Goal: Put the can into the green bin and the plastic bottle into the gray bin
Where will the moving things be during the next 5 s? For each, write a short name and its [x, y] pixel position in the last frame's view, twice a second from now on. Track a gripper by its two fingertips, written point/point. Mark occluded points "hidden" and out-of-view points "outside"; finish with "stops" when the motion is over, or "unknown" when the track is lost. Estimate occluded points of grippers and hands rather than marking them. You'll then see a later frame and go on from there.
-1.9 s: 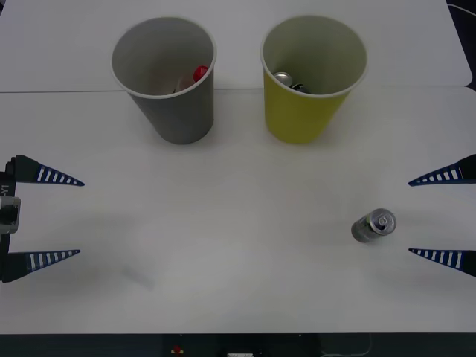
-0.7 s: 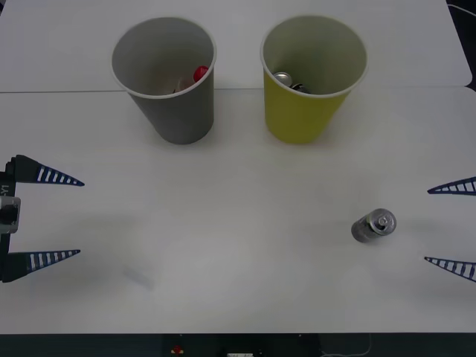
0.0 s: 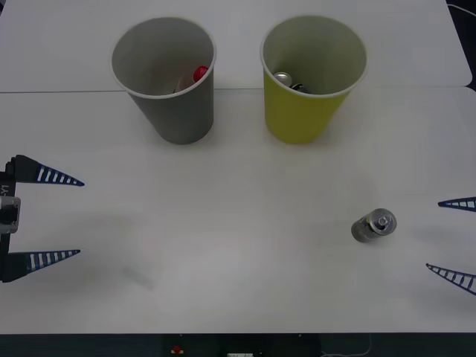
black Pepsi can: [374, 225] [374, 225] [374, 225] [374, 225] [374, 225] [374, 225] [373, 226] [374, 221] [377, 212] [381, 202] [382, 182]
robot's right gripper: [431, 264]/[442, 207] [422, 273]/[437, 221] [405, 270]/[422, 224] [384, 262]/[401, 220] [361, 250]/[380, 212] [349, 241]/[370, 205] [355, 228]/[362, 215] [357, 224]/[358, 221] [360, 217]/[362, 214] [363, 204]/[365, 202] [363, 179]/[364, 176]

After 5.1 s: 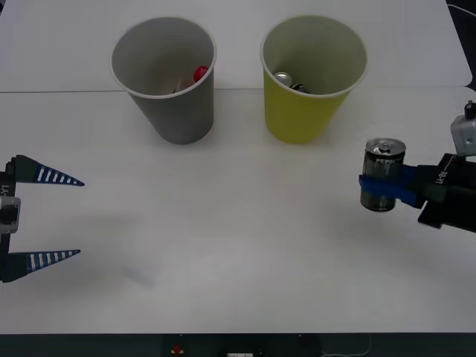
black Pepsi can: [382, 175] [382, 140] [386, 103] [378, 60] [359, 35] [335, 25] [321, 71] [311, 95] [307, 98] stops
robot's right gripper: [362, 172]/[363, 170] [361, 138]/[363, 136] [365, 102]/[368, 100] [359, 61]/[361, 59] [343, 36]/[346, 35] [319, 29]/[322, 28] [307, 35]/[327, 23] [306, 37]/[339, 14] [329, 54]/[357, 19] [360, 105]/[375, 57] [387, 156]/[394, 101]

